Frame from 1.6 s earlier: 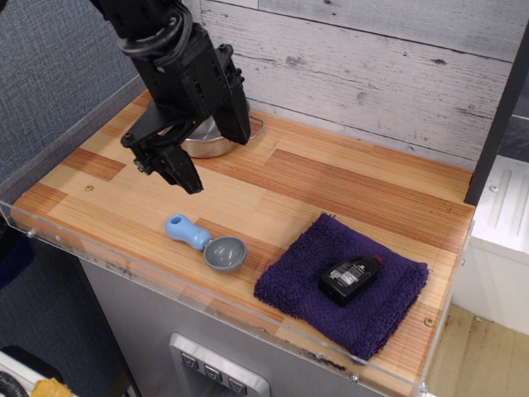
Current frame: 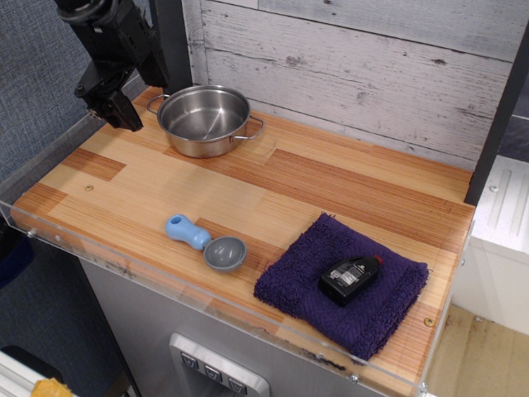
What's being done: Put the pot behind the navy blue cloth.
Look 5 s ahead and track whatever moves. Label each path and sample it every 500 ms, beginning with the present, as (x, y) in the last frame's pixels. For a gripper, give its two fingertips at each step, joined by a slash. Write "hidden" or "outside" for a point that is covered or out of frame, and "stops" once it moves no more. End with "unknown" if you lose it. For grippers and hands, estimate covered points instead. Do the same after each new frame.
steel pot: (204, 121) (204, 121) (204, 121) (207, 118) (213, 114) (229, 114) (285, 131) (342, 149) (380, 166) (386, 181) (383, 181)
black robot gripper: (135, 129)/(161, 86) (156, 144)/(182, 107) (179, 159)/(201, 130) (188, 156)/(203, 136) (193, 148)/(203, 135) (207, 146)/(214, 137) (257, 164)/(265, 154) (307, 182)/(316, 171) (340, 200)/(350, 188) (344, 215)/(356, 203) (331, 223)/(361, 198)

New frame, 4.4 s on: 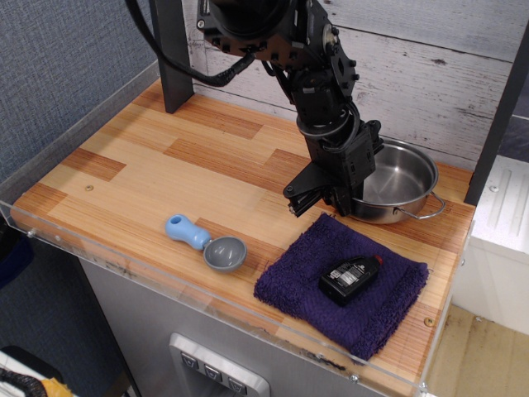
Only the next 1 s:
black robot gripper: (346, 214)/(356, 203) (334, 221)/(359, 201) (324, 223)/(365, 190)

